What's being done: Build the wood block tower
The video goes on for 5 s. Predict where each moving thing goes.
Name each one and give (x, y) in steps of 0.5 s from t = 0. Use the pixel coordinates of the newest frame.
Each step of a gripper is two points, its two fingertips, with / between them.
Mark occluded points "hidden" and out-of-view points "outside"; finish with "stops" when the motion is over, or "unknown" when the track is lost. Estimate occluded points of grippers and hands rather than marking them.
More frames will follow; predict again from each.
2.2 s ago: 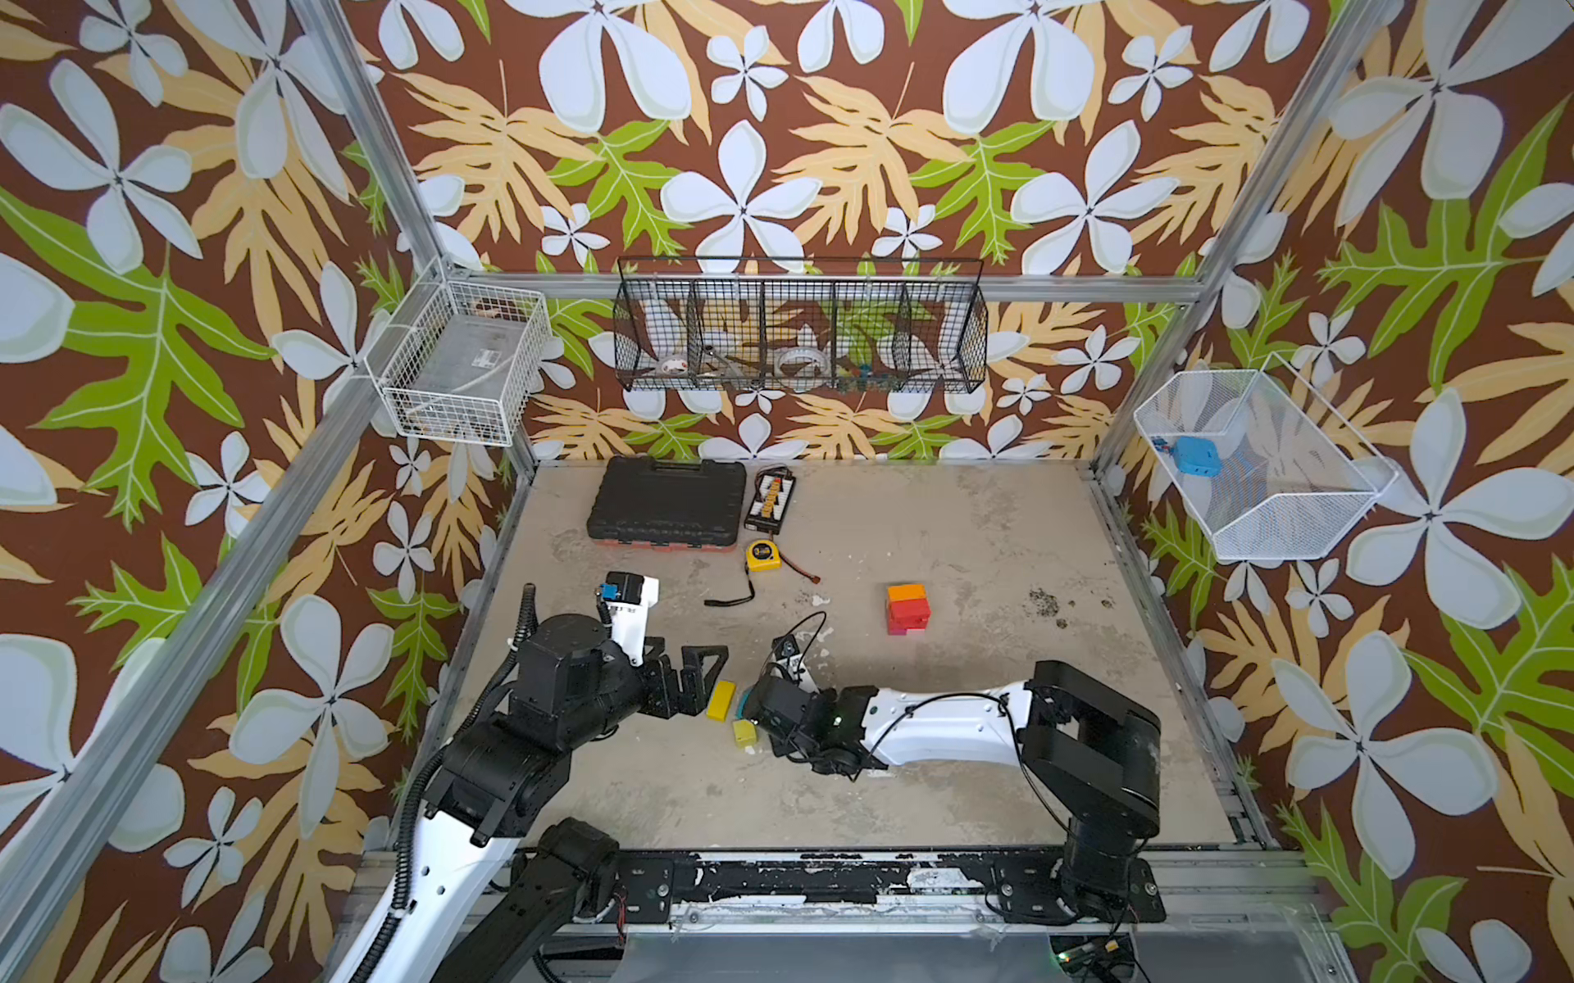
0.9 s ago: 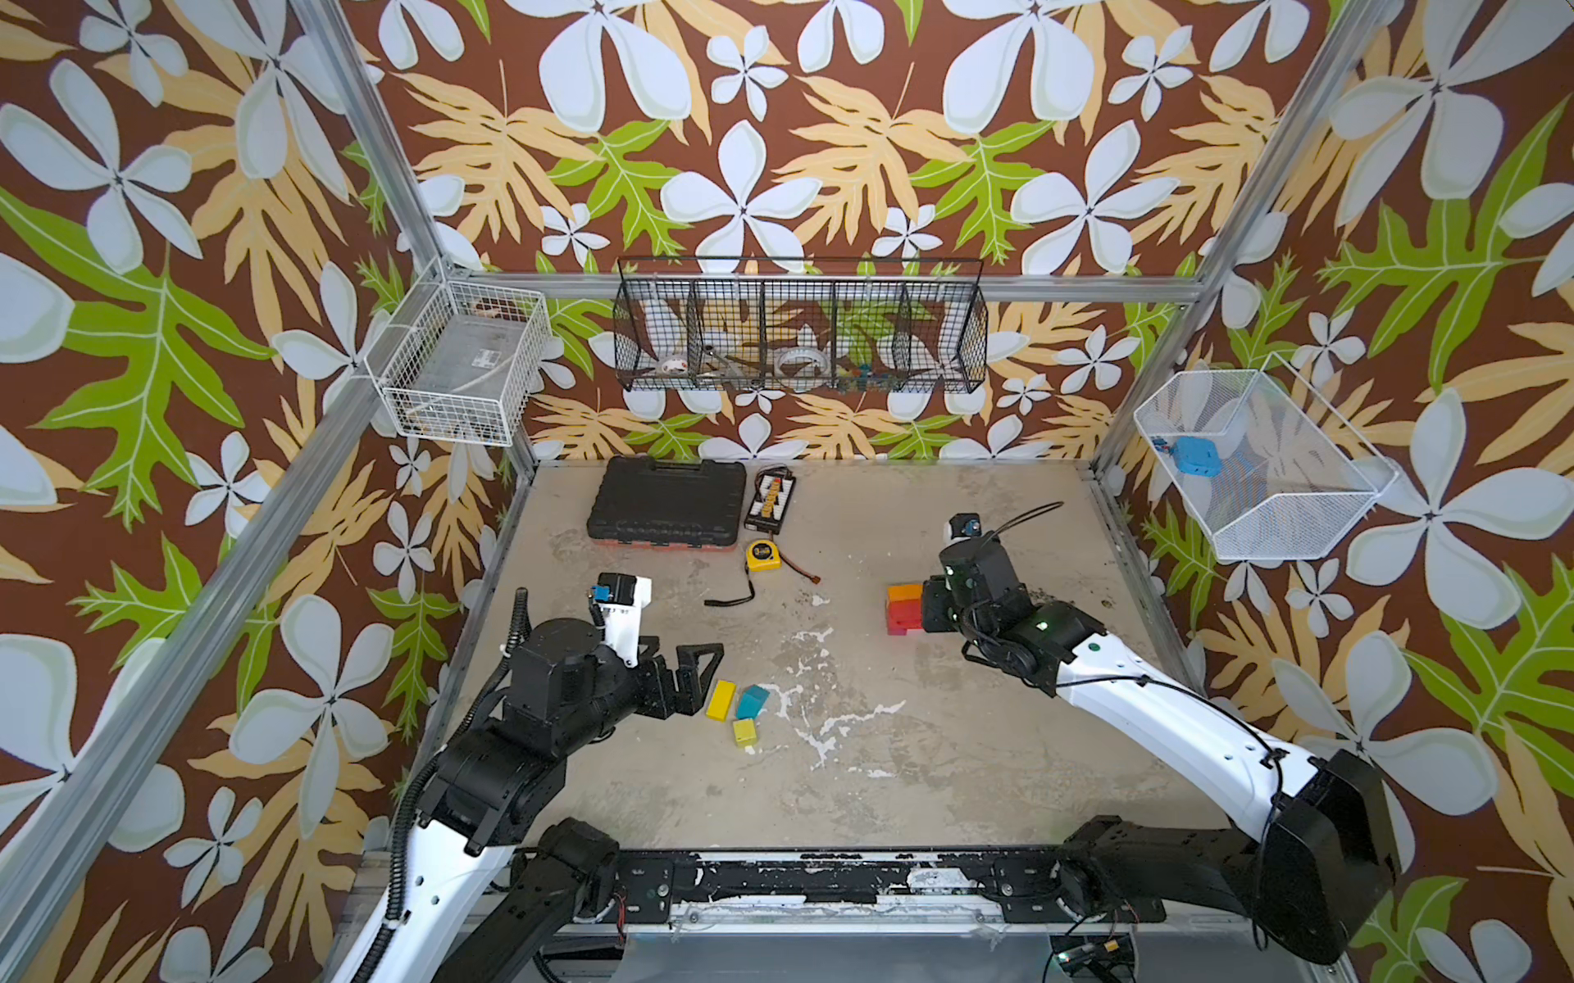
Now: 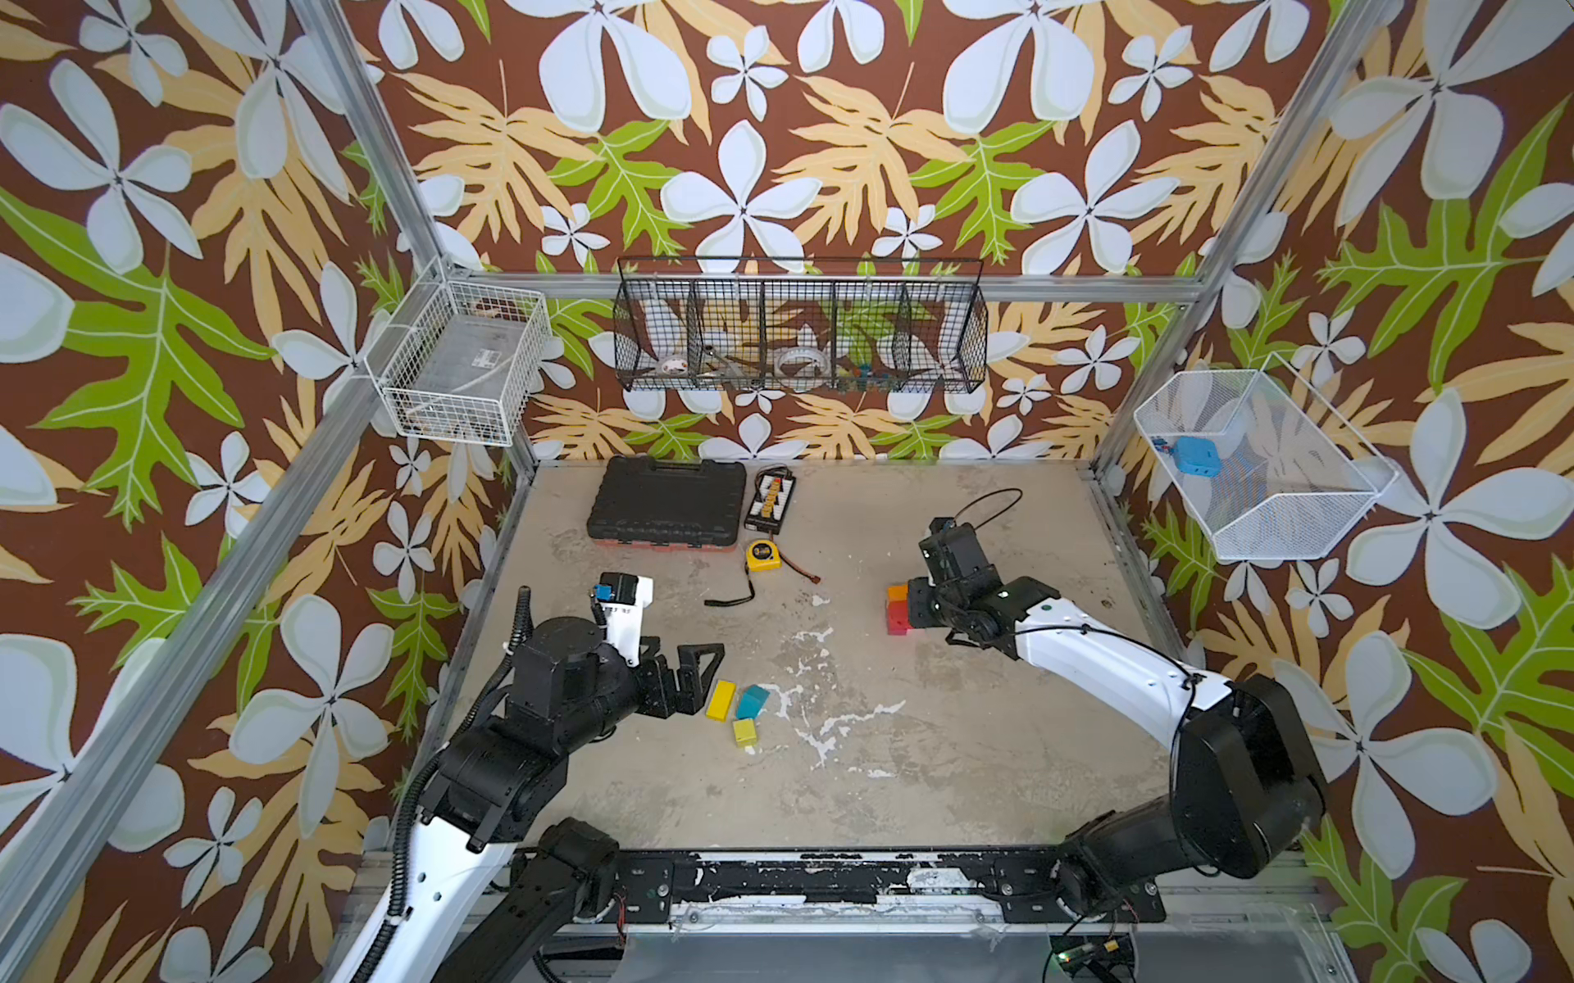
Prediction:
robot's right gripper: (915, 596)/(932, 596) (910, 586)/(927, 587) (908, 585)/(925, 585) (911, 585)/(928, 585) (911, 586)/(928, 586) (911, 587)/(928, 587) (909, 587)/(929, 588) (910, 586)/(927, 587) (905, 587)/(932, 588) (912, 582)/(953, 585) (889, 576)/(936, 580)

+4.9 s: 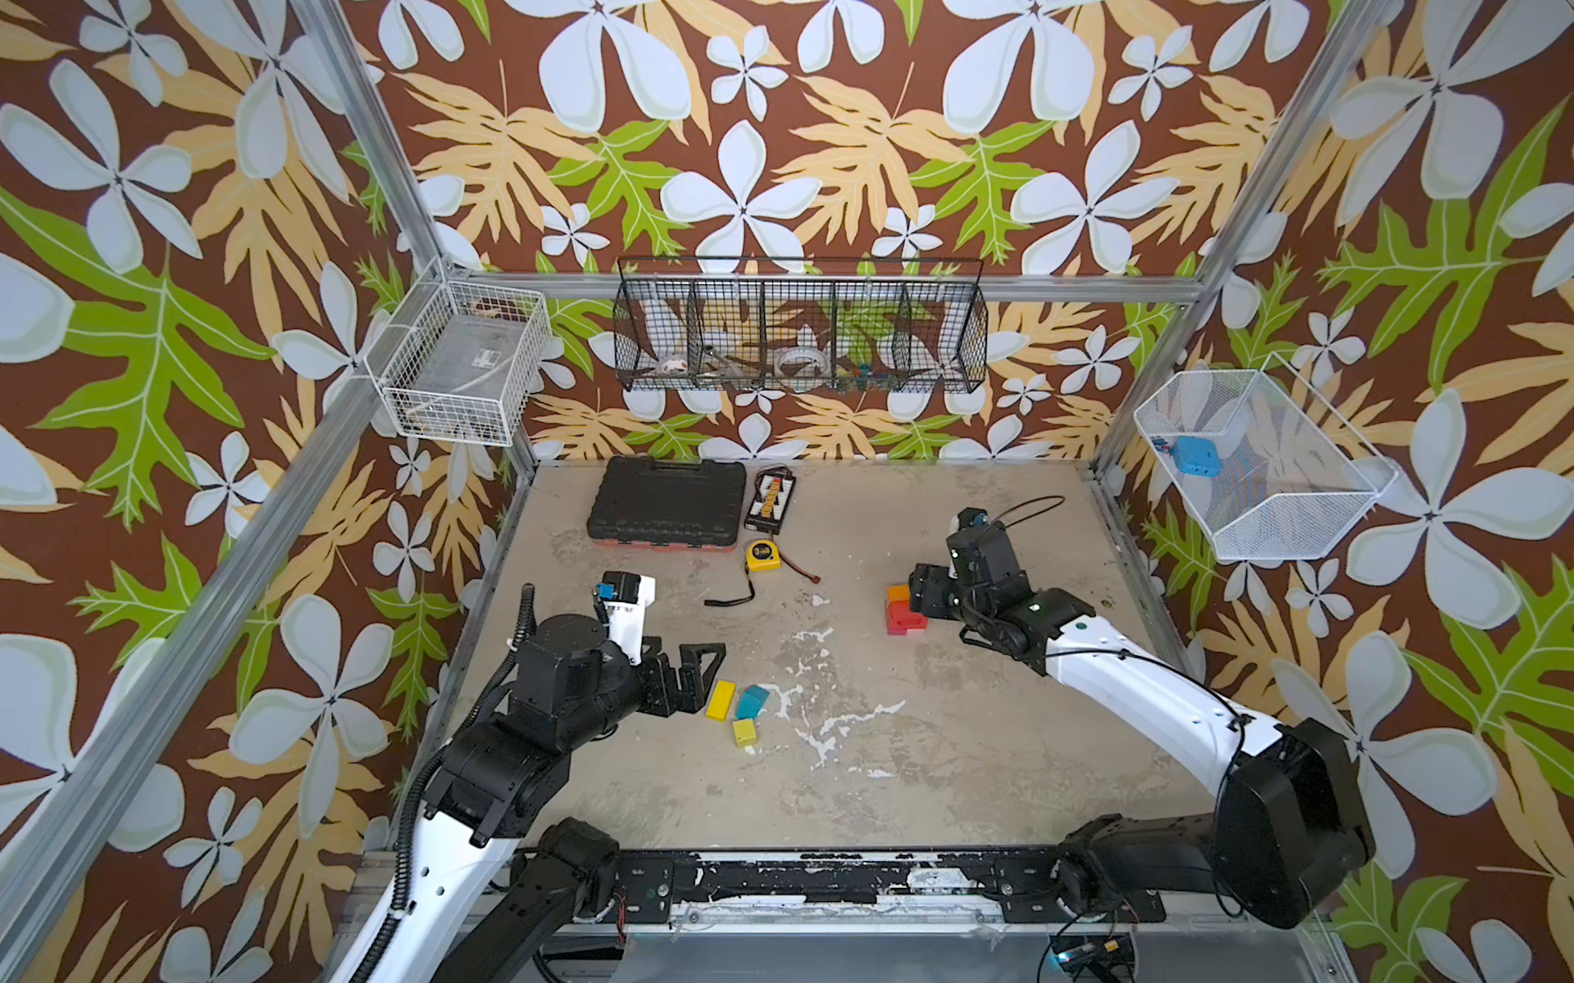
robot's left gripper: (663, 642)/(724, 650) (662, 642)/(724, 646) (649, 637)/(712, 635) (626, 632)/(689, 622) stops
robot's right gripper: (908, 579)/(953, 585) (824, 588)/(881, 581) (771, 674)/(821, 653) (718, 730)/(759, 706) (721, 726)/(752, 712) (728, 727)/(757, 715) (725, 729)/(749, 718) (726, 731)/(741, 724) (772, 672)/(789, 668) (858, 592)/(877, 589) (886, 586)/(903, 585)

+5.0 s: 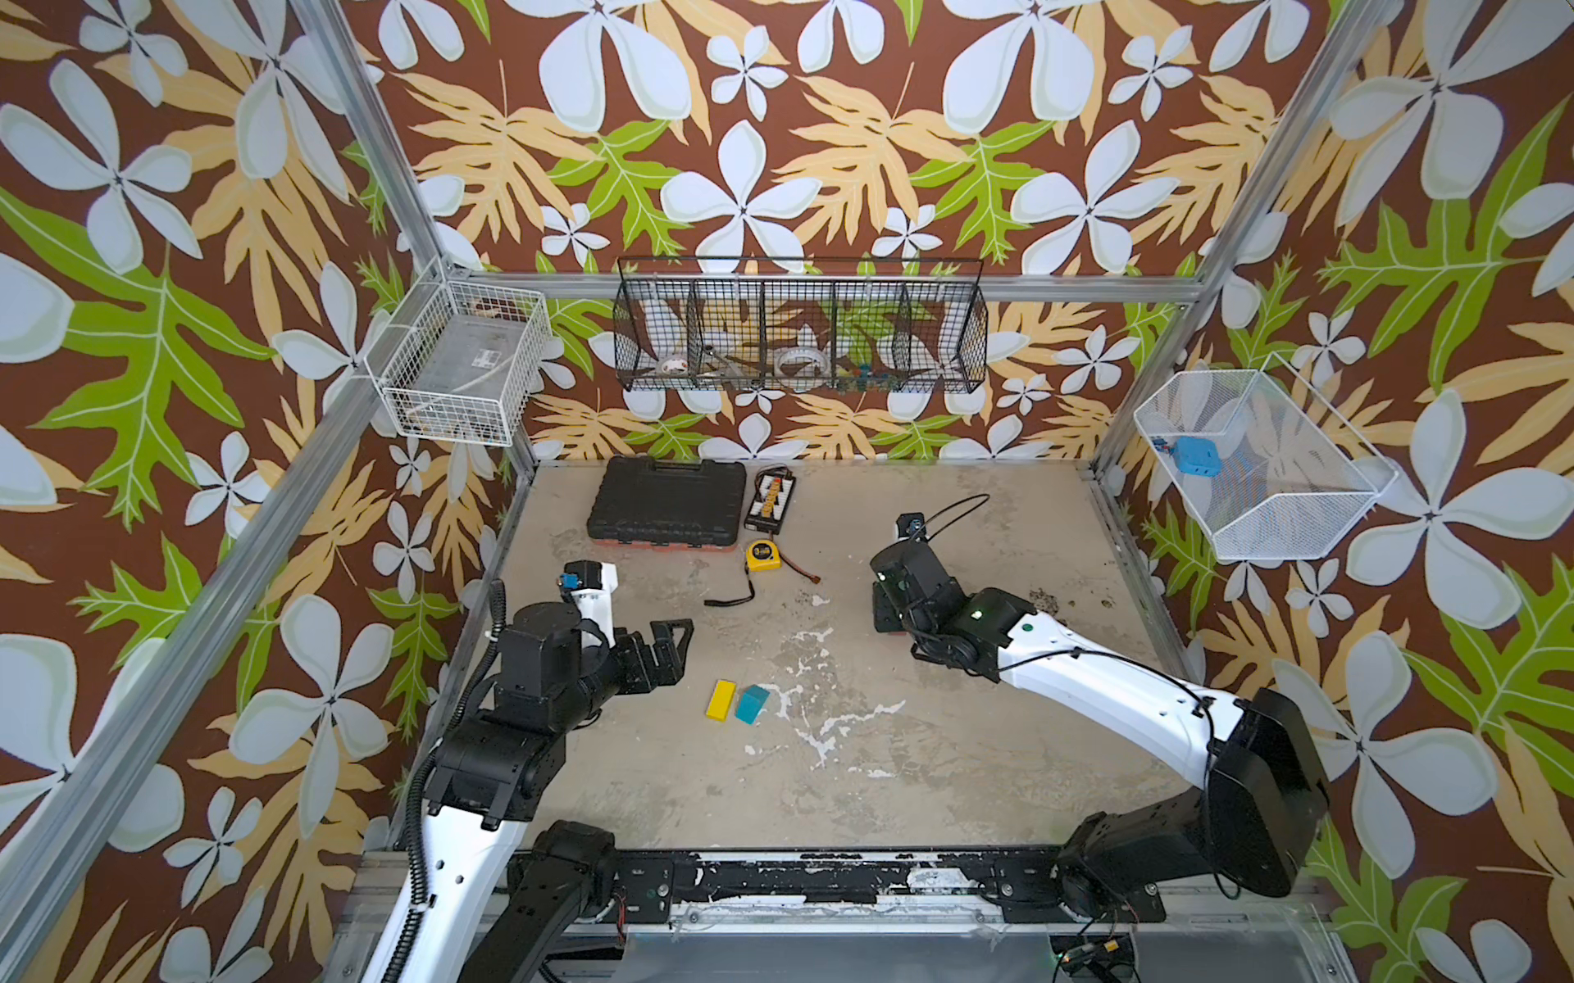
robot's right gripper: (886, 586)/(903, 585) (885, 582)/(902, 581) (888, 582)/(905, 581) (889, 585)/(905, 584) (886, 585)/(905, 584) (887, 582)/(909, 581) (887, 579)/(925, 579) (892, 585)/(950, 585) (886, 590)/(943, 590) (887, 591)/(938, 591) (893, 591)/(928, 591)

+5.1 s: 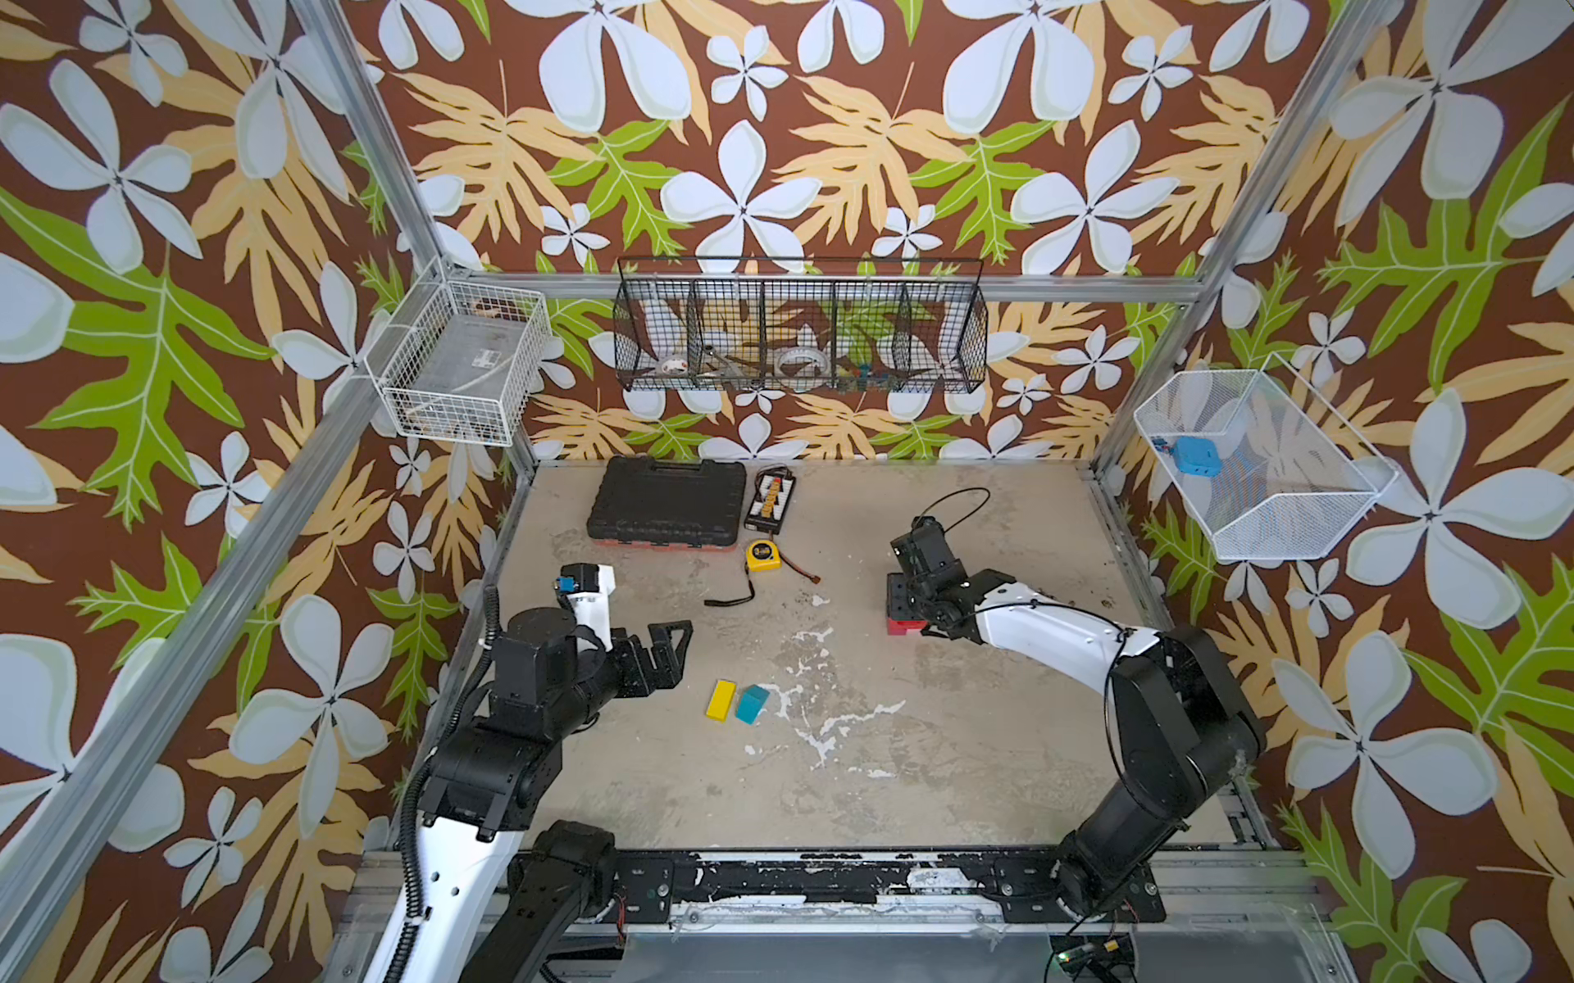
robot's right gripper: (893, 591)/(928, 591) (889, 589)/(934, 589) (875, 580)/(935, 578) (770, 635)/(818, 613) (731, 666)/(767, 637) (702, 697)/(729, 663) (707, 716)/(733, 675) (721, 714)/(743, 679) (750, 674)/(774, 647) (725, 709)/(755, 665) (711, 696)/(735, 662)

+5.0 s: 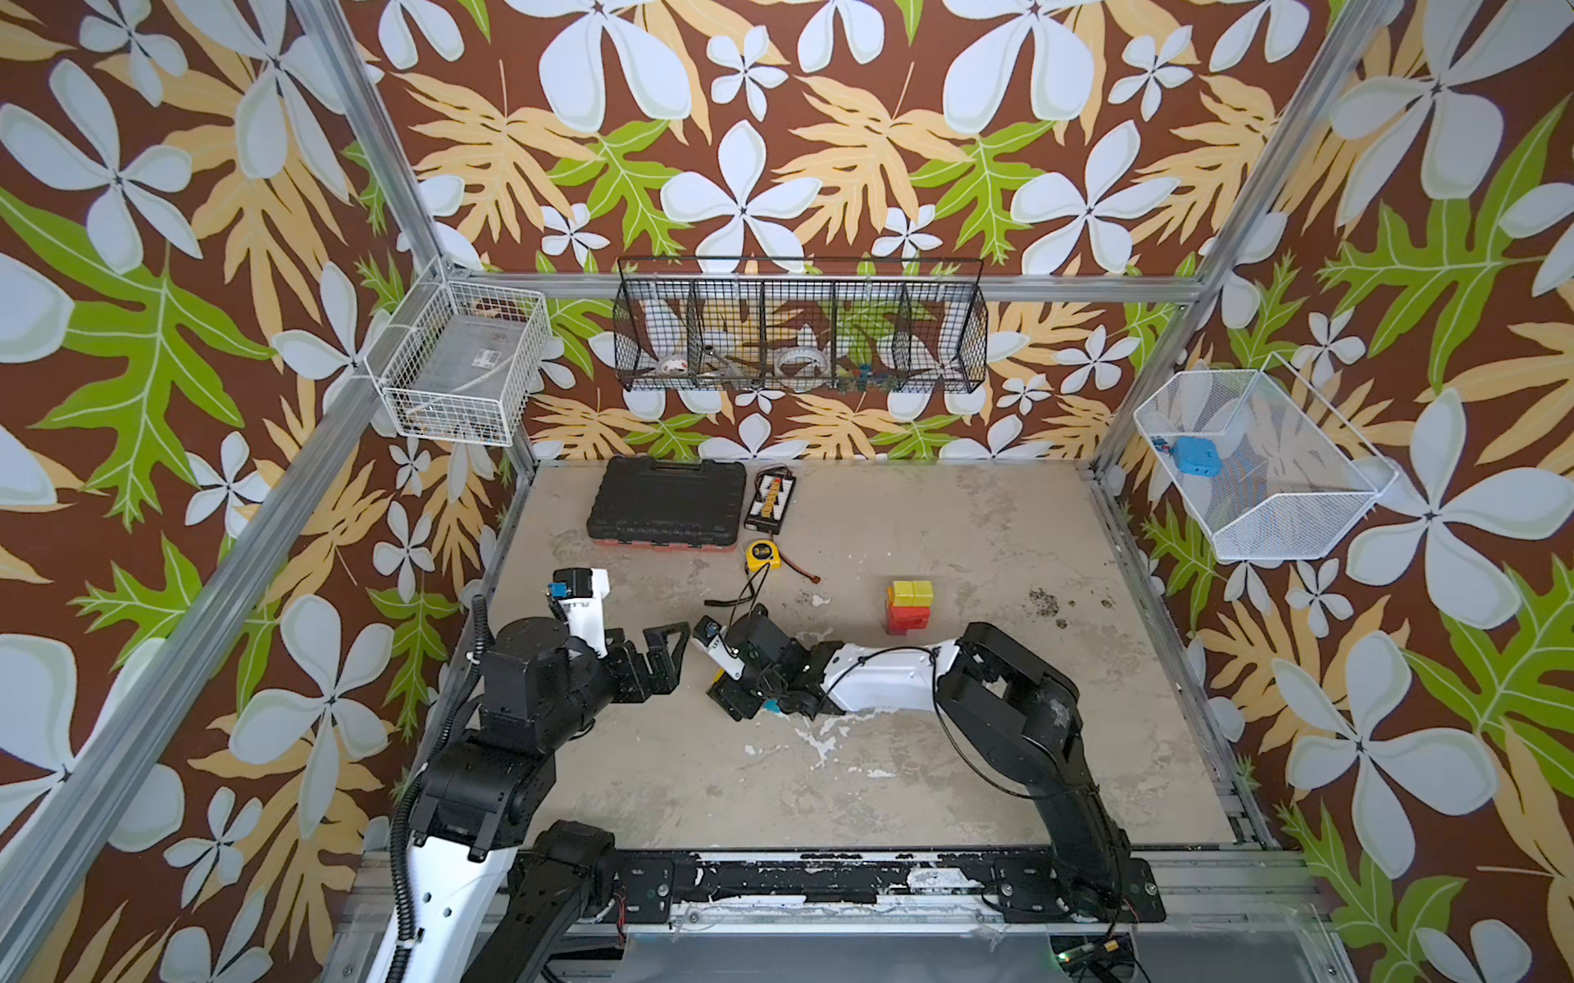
yellow rectangular block: hidden hidden (832, 618) (898, 585) hidden hidden hidden hidden hidden hidden hidden
robot's right gripper: (711, 696)/(735, 662) (728, 694)/(748, 669) (819, 625)/(850, 610) (899, 560)/(934, 563) (901, 579)/(935, 582) stops

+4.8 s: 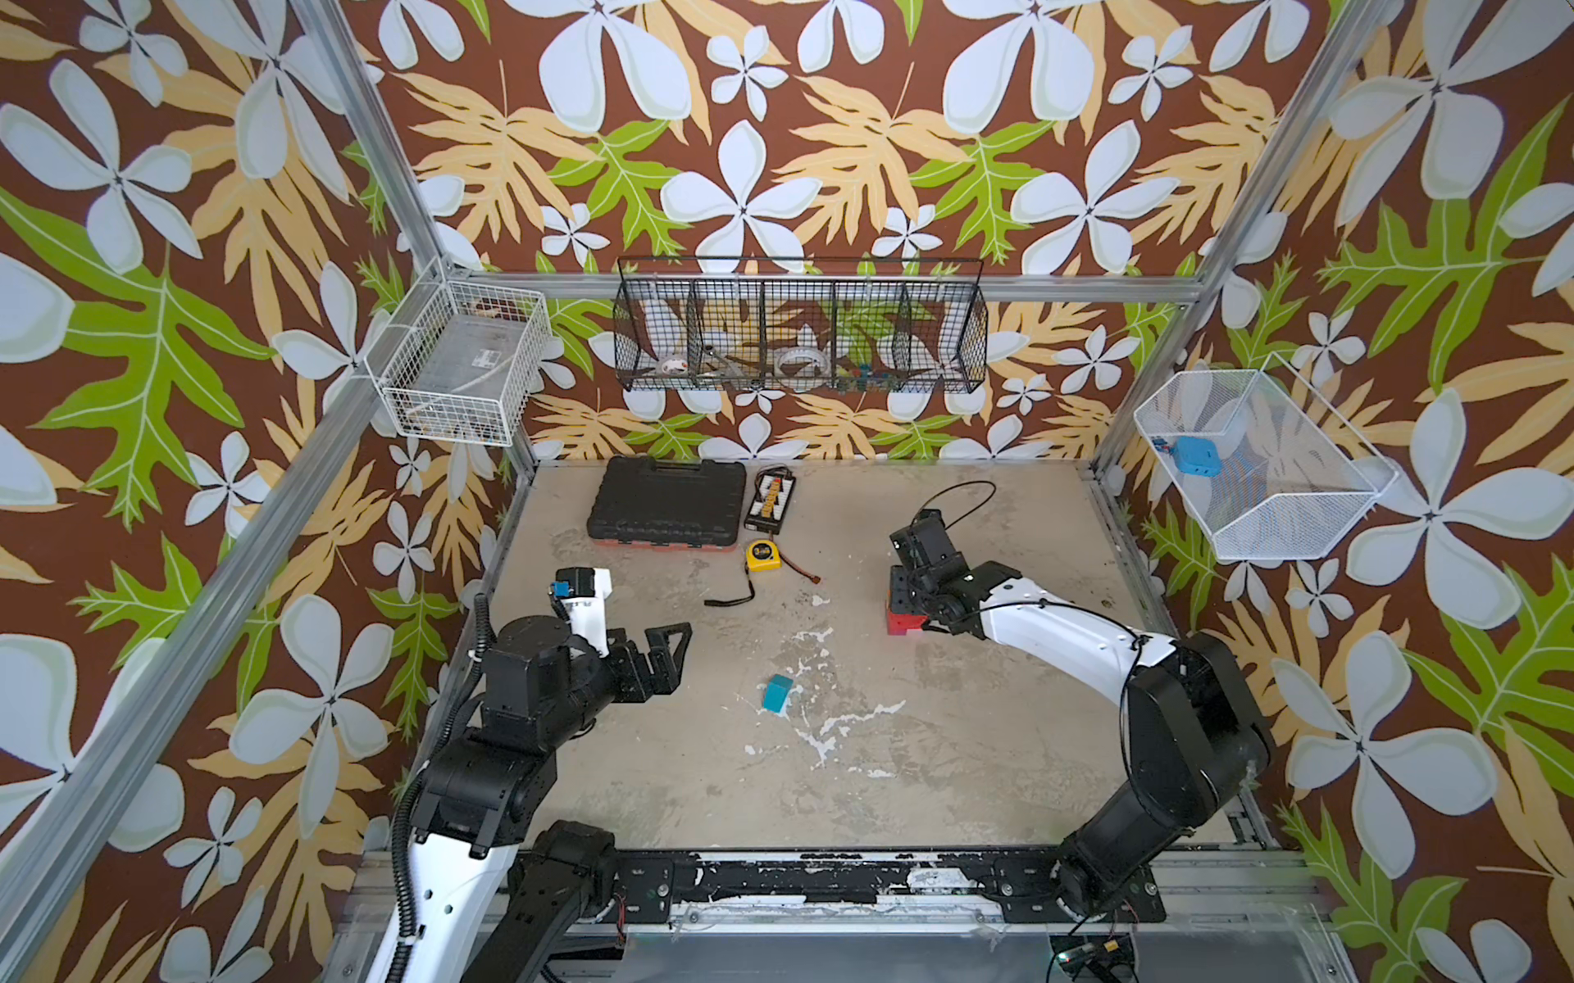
robot's left gripper: (626, 633)/(689, 628) (626, 633)/(689, 628) (626, 633)/(689, 628) (626, 633)/(689, 628) (626, 633)/(689, 628) (626, 633)/(689, 628) (626, 633)/(689, 628) (636, 630)/(697, 626) (730, 648)/(792, 656) (746, 675)/(806, 680) (758, 676)/(807, 682)
robot's right gripper: (896, 585)/(928, 586) (894, 583)/(931, 585) (894, 584)/(936, 586) (889, 585)/(939, 587) (891, 588)/(929, 588) (888, 587)/(932, 588) (891, 585)/(951, 586) (826, 636)/(877, 624) (943, 610)/(997, 616) (1022, 629)/(1077, 653) (1024, 623)/(1079, 650)

